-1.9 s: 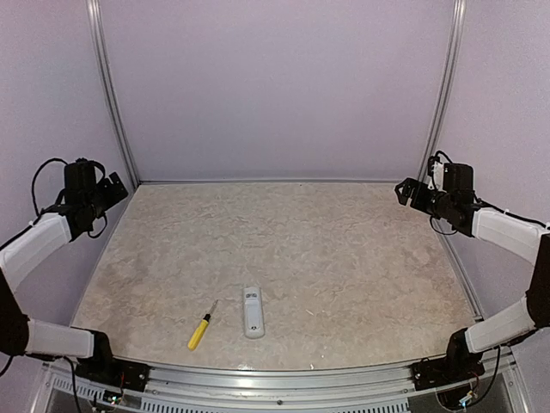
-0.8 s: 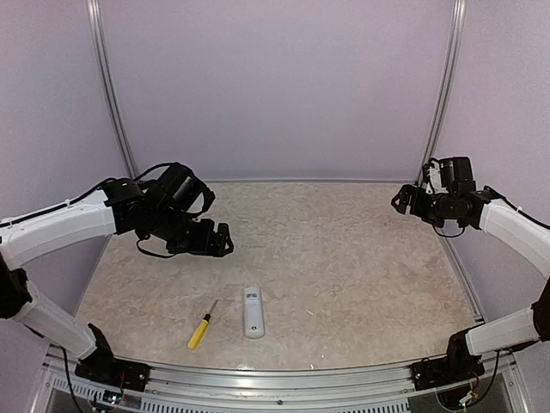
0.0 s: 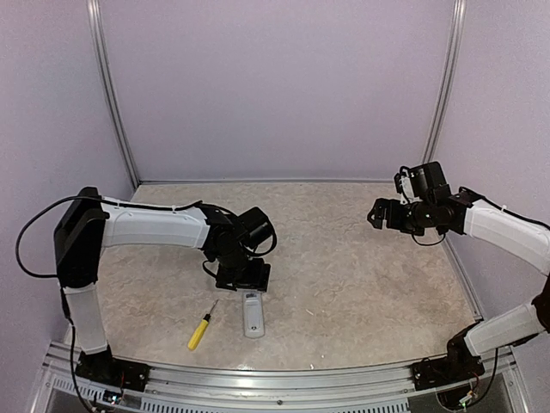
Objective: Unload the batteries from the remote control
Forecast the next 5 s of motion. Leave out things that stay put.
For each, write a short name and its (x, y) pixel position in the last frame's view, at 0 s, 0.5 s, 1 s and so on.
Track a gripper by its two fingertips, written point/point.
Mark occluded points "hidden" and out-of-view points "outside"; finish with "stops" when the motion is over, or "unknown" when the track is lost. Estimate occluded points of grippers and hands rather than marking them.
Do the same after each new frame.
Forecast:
white remote control: (253, 312) (253, 312) (251, 310) (250, 308) (250, 308) (250, 308) (249, 306) (261, 282) (273, 273) (279, 268) (279, 268)
robot's left gripper: (237, 289)/(266, 290) (242, 299)/(265, 301) (250, 289)/(264, 291) (245, 267)/(270, 276) (235, 302)/(261, 315) (238, 306)/(262, 314) (241, 311)/(258, 316) (257, 277)/(271, 285) (272, 263)/(280, 275) (270, 263)/(280, 279) (254, 258)/(272, 281)
robot's right gripper: (368, 217)/(398, 223) (366, 221)/(396, 226) (366, 222)/(396, 227) (366, 224)/(396, 228) (360, 224)/(389, 225) (359, 226)/(389, 227) (360, 223)/(390, 223) (361, 221)/(392, 220) (357, 231)/(385, 226) (338, 243)/(360, 234) (332, 258)/(342, 235)

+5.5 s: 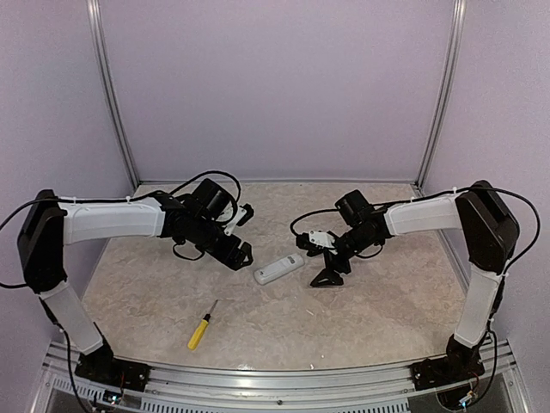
robot's left gripper: (229, 248)/(252, 262) (221, 263)/(244, 270) (222, 268)/(244, 273) (222, 268)/(244, 271) (223, 262)/(243, 258) (241, 255)/(255, 251) (253, 265)/(263, 263) (257, 260)/(267, 258) (257, 261)/(268, 259) stops
robot's right gripper: (312, 285)/(309, 256) (294, 272)/(291, 242) (286, 272)/(283, 251) (292, 279)/(289, 265) (291, 284)/(291, 272) stops

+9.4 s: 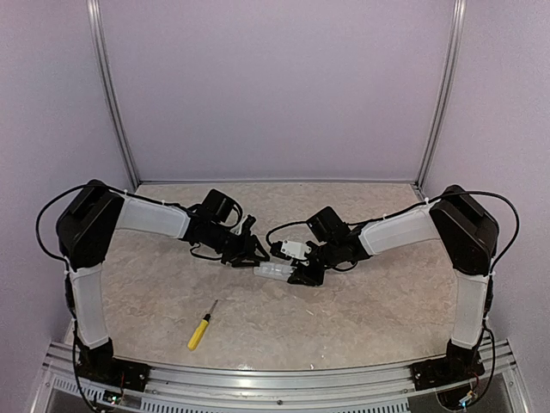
robot's left gripper: (260, 265)/(269, 261) (259, 266)/(269, 261) (258, 280)/(268, 276) (248, 277)/(259, 273) (247, 271)/(258, 267) (250, 270)/(261, 266) (253, 272)/(263, 268) (254, 275)/(264, 271) (257, 273)/(267, 270) (267, 271)/(277, 265) (253, 266)/(264, 262)

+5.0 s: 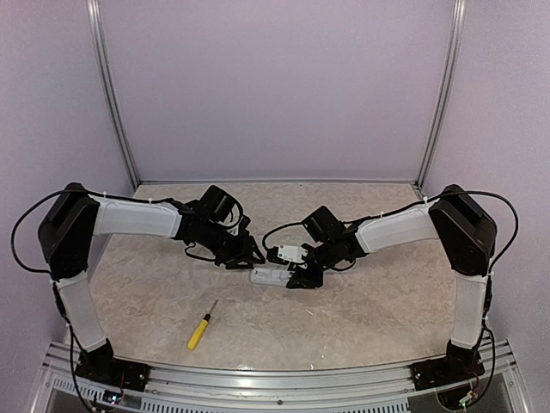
robot's left gripper: (253, 266)/(264, 262) (252, 271)/(263, 267) (254, 269)/(265, 266) (257, 267)/(268, 264) (257, 268)/(268, 265) (257, 268)/(269, 265) (268, 272)/(278, 267) (251, 264)/(262, 260) (250, 272)/(261, 268) (256, 266)/(267, 262) (256, 267)/(267, 263)

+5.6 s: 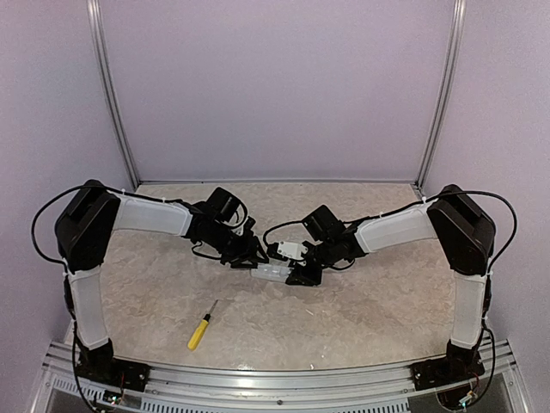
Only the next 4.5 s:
white remote control: (277, 274) (278, 273) (275, 271) (273, 270) (273, 266) (277, 264) (282, 256) stops
robot's left gripper: (259, 267)/(269, 262) (260, 265)/(269, 259) (267, 259)/(275, 252) (262, 259)/(270, 252) (246, 255)/(256, 251) (244, 258)/(254, 253) (249, 251)/(257, 246) (254, 250)/(262, 246) (259, 253)/(266, 250) (267, 257)/(274, 254)
robot's right gripper: (287, 283)/(290, 270) (288, 283)/(291, 270) (287, 281)/(289, 268) (284, 280)/(286, 267) (283, 277)/(285, 264) (285, 273)/(289, 258) (288, 265)/(292, 251) stops

